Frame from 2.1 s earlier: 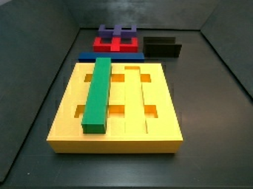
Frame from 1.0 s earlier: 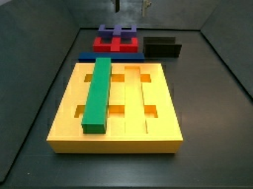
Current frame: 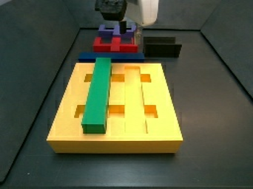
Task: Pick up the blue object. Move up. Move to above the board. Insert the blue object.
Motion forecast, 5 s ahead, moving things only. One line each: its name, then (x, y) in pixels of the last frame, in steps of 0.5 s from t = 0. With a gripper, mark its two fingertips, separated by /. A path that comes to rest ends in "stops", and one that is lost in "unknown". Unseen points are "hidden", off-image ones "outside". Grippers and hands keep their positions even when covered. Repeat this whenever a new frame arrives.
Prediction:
robot gripper: (123, 34)/(138, 44) (126, 39)/(133, 52) (130, 45)/(131, 58) (132, 51)/(132, 65) (129, 54)/(129, 67) (126, 57)/(125, 71) (124, 60)/(124, 71) (124, 63)/(123, 70) (124, 64)/(124, 69) (125, 64)/(124, 70) (125, 59)/(124, 65)

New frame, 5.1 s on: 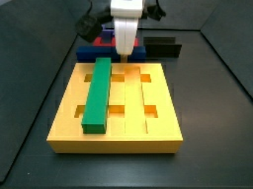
long blue bar: (111, 54) hidden hidden hidden hidden hidden hidden hidden hidden (135, 23) (140, 56)
robot gripper: (125, 58)/(124, 64) outside outside outside outside outside outside outside outside outside (127, 47)/(151, 47)

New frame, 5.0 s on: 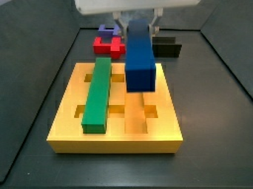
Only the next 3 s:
long blue bar: (140, 56) (136, 80) (136, 85) (135, 89) (135, 94) stops
robot gripper: (127, 47)/(151, 47) (123, 71)/(145, 70) (123, 75)/(144, 75) (123, 80)/(143, 79) (123, 84)/(142, 84) stops

